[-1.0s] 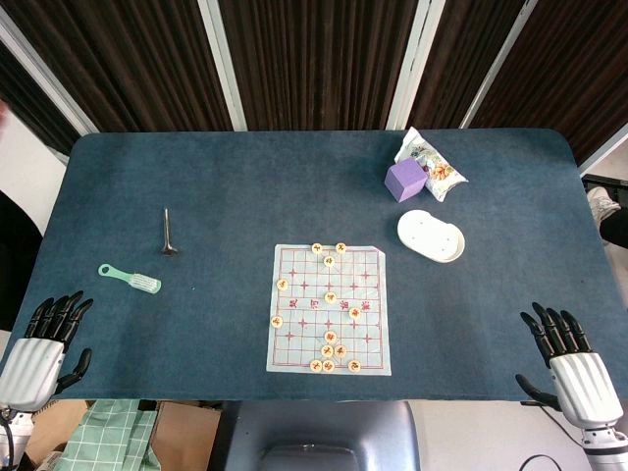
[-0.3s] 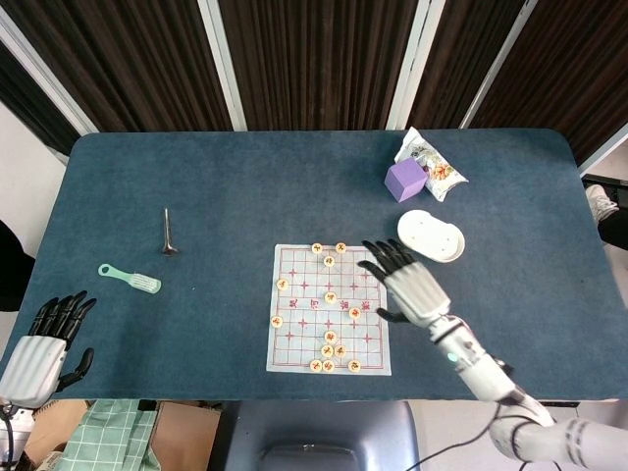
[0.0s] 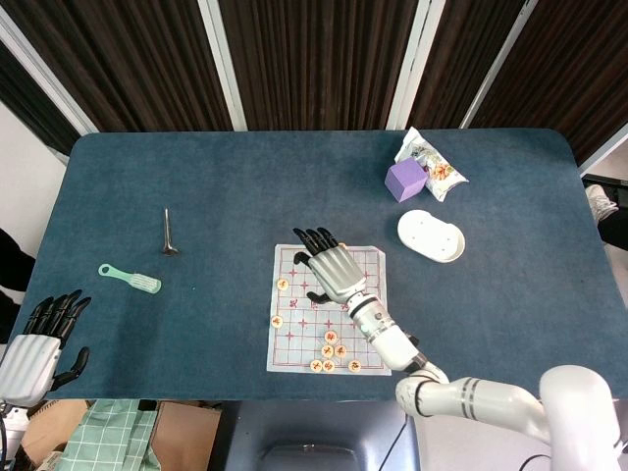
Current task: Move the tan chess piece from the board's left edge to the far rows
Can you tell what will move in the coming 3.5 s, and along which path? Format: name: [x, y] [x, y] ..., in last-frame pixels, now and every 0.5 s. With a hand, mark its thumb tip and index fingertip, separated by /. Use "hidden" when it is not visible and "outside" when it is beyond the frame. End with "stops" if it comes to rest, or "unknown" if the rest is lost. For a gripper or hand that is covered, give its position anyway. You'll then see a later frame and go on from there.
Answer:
tan round chess piece: [282, 285] [282, 285] [282, 285] [282, 285] [284, 279] [306, 269] stops
right robot hand: [307, 294]/[295, 262] [280, 290]/[275, 271] [285, 292]/[280, 275] [283, 292]/[279, 277] [285, 286]/[281, 272] [305, 276]/[303, 262] stops

